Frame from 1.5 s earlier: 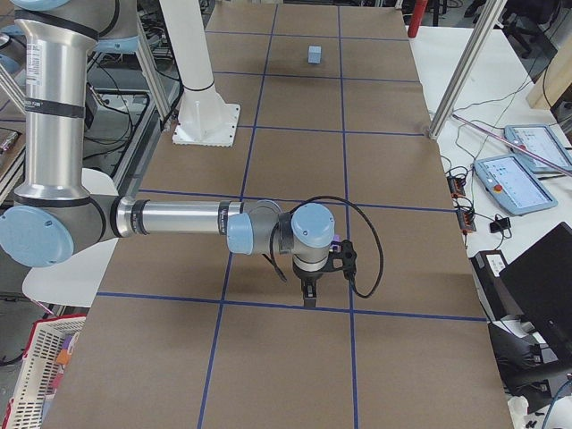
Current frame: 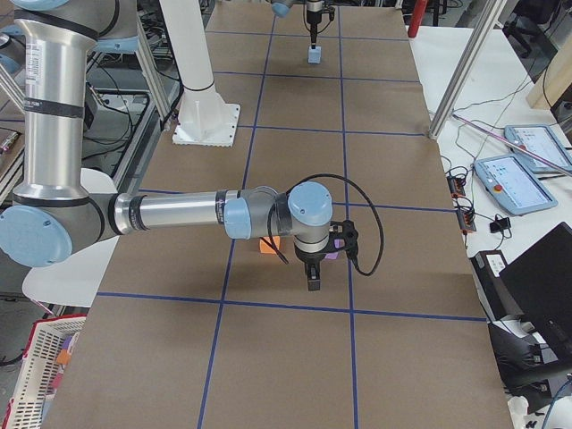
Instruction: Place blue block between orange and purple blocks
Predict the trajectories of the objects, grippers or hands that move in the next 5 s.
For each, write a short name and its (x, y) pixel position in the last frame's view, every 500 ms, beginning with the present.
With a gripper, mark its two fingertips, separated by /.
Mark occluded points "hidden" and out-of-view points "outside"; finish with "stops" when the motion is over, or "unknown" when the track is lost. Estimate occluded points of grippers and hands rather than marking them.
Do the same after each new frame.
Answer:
light blue block: (315, 55) (315, 55) (315, 55) (315, 53) (315, 51) (323, 61) (331, 74) (332, 89) (327, 106) (323, 119) (322, 123)
robot's left gripper: (313, 41)/(313, 50) (312, 47)/(311, 56) (314, 49)/(313, 58) (315, 53)/(314, 61) (316, 51)/(316, 57) (327, 47)/(327, 52) (337, 63)/(339, 69) (332, 95)/(333, 102) (326, 111)/(327, 118) (324, 117)/(324, 125) (322, 120)/(323, 127)

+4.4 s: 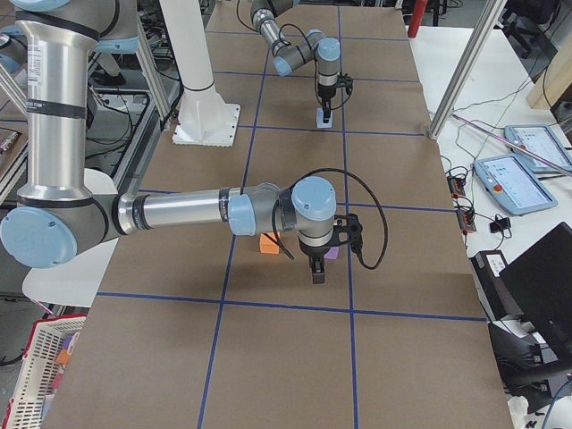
robot's left gripper: (324, 116)/(325, 123) (322, 120)/(323, 127) (322, 116)/(323, 128) (331, 105)/(332, 117) (340, 74)/(339, 85) (335, 46)/(332, 57) (335, 33)/(332, 43) (336, 19)/(331, 29) (335, 14)/(329, 23) stops
robot's right gripper: (314, 245)/(318, 276) (314, 244)/(318, 275) (316, 242)/(320, 273) (332, 220)/(337, 250) (359, 155)/(365, 181) (350, 113)/(354, 133) (336, 96)/(338, 113) (336, 95)/(336, 110) (334, 98)/(334, 112) (325, 110)/(325, 123) (323, 114)/(324, 127)

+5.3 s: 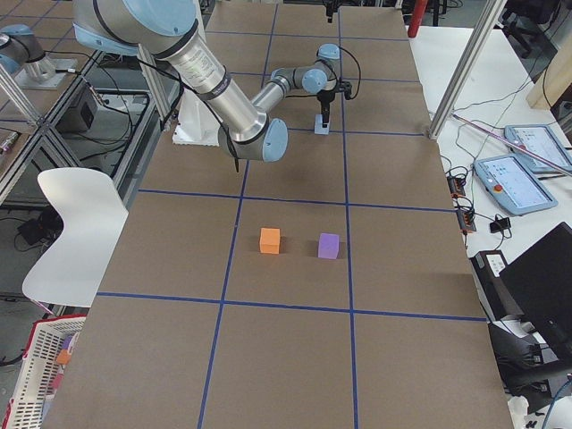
light blue block: (322, 124) (322, 124) (322, 124) (327, 126) (331, 127) (329, 141) (320, 171) (309, 199) (302, 219) (303, 229) (304, 235)
robot's right gripper: (323, 115)/(324, 127) (323, 116)/(324, 128) (324, 119)/(325, 129) (329, 112)/(329, 120) (333, 112)/(333, 121) (334, 135)/(334, 145) (324, 164)/(324, 175) (310, 196)/(309, 208) (306, 215)/(306, 227) (307, 223)/(307, 236) (307, 231)/(306, 243)

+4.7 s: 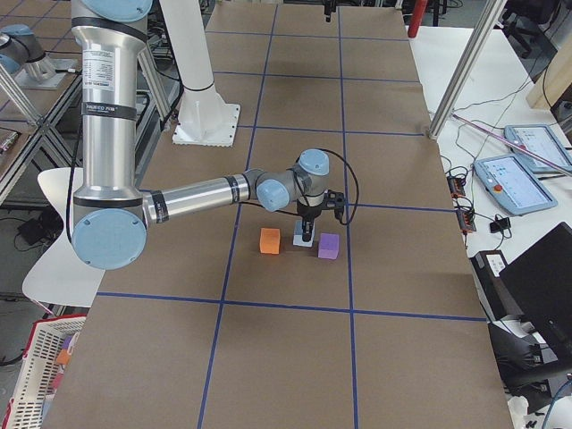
robot's left gripper: (333, 14)/(327, 23) (333, 13)/(328, 23) (333, 14)/(328, 23) (333, 14)/(328, 23) (333, 14)/(328, 23) (333, 14)/(328, 23) (334, 12)/(328, 21) outside/(327, 7) outside/(322, 1) outside/(318, 2) outside/(316, 1)
robot's right gripper: (307, 228)/(306, 240) (308, 231)/(307, 244) (306, 232)/(305, 244) (303, 235)/(303, 247) (304, 233)/(302, 250) (305, 224)/(304, 245) (313, 215)/(314, 238) (308, 245)/(310, 273) (298, 264)/(298, 295) (299, 264)/(298, 296) (298, 257)/(294, 288)

